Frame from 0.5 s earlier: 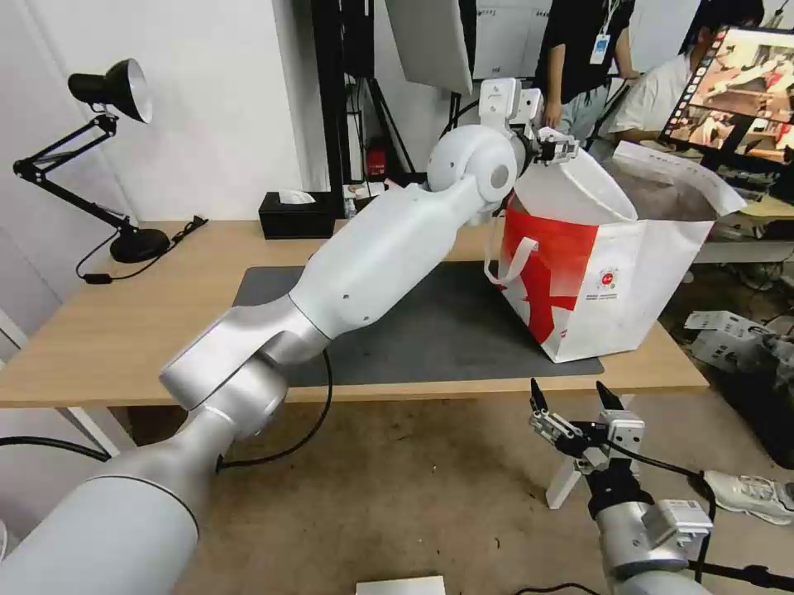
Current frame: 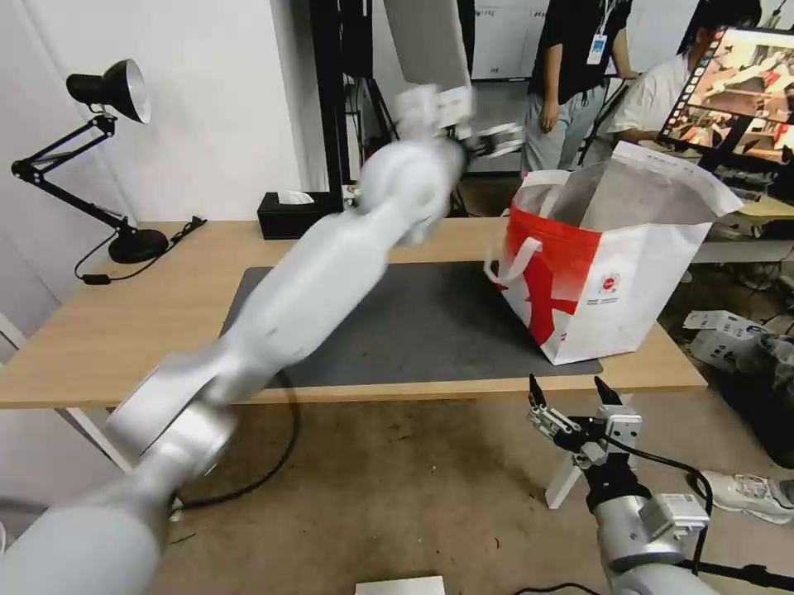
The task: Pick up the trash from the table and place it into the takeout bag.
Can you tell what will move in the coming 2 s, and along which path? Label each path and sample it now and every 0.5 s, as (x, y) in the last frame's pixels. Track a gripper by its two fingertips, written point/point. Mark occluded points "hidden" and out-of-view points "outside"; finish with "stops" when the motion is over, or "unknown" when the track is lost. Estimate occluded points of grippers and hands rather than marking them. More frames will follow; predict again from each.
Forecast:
robot's left gripper: (447, 143)/(506, 129) (276, 226)/(333, 221) (175, 361)/(249, 358) (172, 409)/(247, 402) (173, 406)/(248, 399)
robot's right gripper: (598, 380)/(533, 376) (599, 369)/(532, 368) (608, 356)/(535, 360) stops

